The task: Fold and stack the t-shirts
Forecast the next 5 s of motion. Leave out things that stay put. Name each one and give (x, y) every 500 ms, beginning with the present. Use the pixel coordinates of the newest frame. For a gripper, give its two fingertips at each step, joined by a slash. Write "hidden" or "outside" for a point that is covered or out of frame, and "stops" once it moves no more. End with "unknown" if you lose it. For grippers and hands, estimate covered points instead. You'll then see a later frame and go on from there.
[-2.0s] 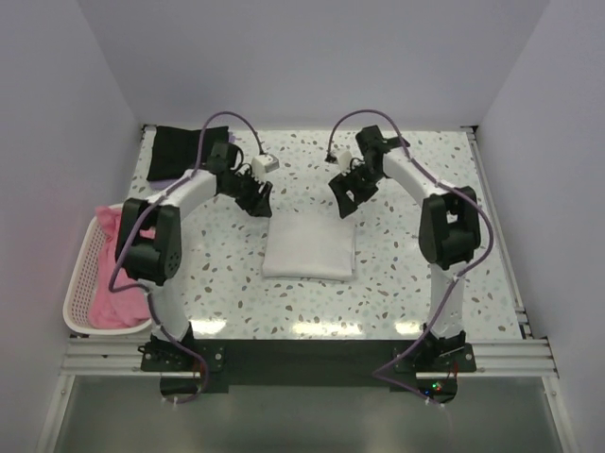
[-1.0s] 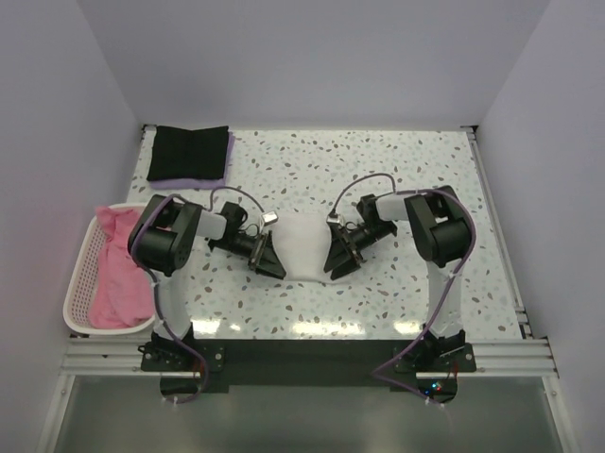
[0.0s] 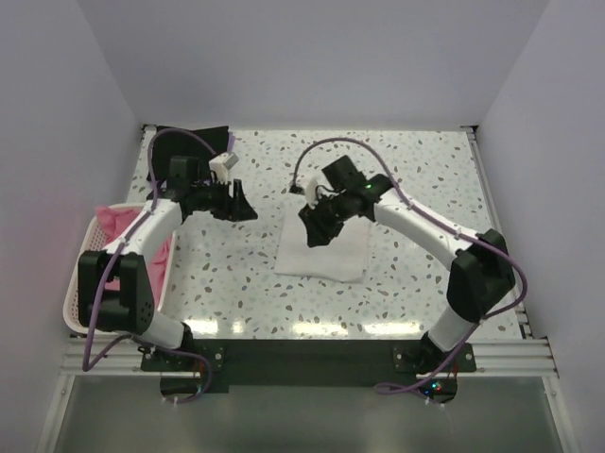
folded white t-shirt: (323, 244) (323, 245) (323, 245) (324, 246) (324, 246) (324, 246) (317, 248) (292, 206) (253, 167) (230, 154) (219, 142)
robot's left gripper: (245, 213)/(257, 216) (240, 223)/(254, 221) (240, 228)/(255, 226) (245, 233)/(260, 229) (256, 247)/(271, 236) (283, 252)/(294, 236) (293, 237)/(294, 236) (280, 187)/(280, 187) (240, 144)/(241, 144) (216, 134)/(217, 135) (209, 119)/(209, 120)
robot's right gripper: (309, 245)/(314, 236) (284, 277)/(287, 267) (274, 276)/(277, 266) (275, 269)/(276, 268) (284, 257)/(284, 257) (285, 260)/(285, 259) (275, 257)/(275, 257) (307, 232)/(325, 213) (324, 234)/(343, 214) stops

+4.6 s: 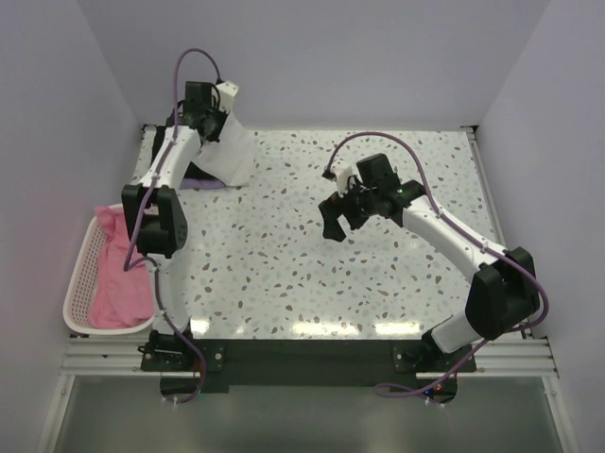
folded white t-shirt: (225, 153) (219, 141) (222, 144) (221, 134) (219, 134) (209, 135) (203, 142) (200, 142) (191, 152) stops
robot's left gripper: (213, 131)/(214, 131) (210, 121)/(210, 121) (214, 125)/(215, 125) (213, 114)/(213, 114) (210, 114)/(211, 114) (196, 112)/(197, 113) (186, 120)/(187, 120) (177, 121)/(178, 121) (152, 121)/(181, 134) (143, 99)/(170, 109) (178, 142)/(190, 145)
robot's right gripper: (324, 235)/(344, 215) (324, 235)/(344, 216) (325, 236)/(344, 216) (325, 236)/(344, 216) (325, 236)/(345, 216) (325, 238)/(345, 219) (326, 241)/(346, 223) (326, 243)/(346, 225) (325, 240)/(345, 222) (337, 230)/(359, 212) (336, 236)/(357, 220)

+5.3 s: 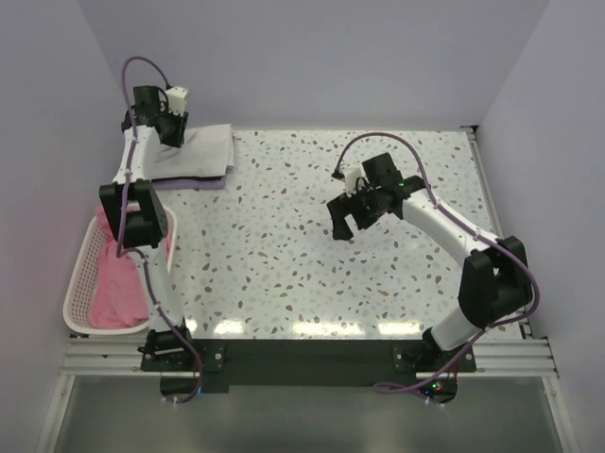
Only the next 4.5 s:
robot's left gripper: (174, 139)/(183, 142) (174, 141)/(182, 143) (179, 144)/(181, 144) (172, 130)/(172, 130) (148, 117)/(157, 119) (142, 117)/(157, 120) (166, 137)/(170, 137) (159, 145)/(169, 145) (134, 104)/(166, 109) (230, 155)/(256, 173)
robot's right gripper: (334, 237)/(355, 221) (334, 236)/(355, 221) (334, 238)/(355, 223) (334, 238)/(355, 223) (334, 240)/(355, 225) (334, 241)/(355, 225) (334, 240)/(355, 225) (334, 241)/(355, 226) (344, 226)/(367, 211) (382, 220)/(410, 211)

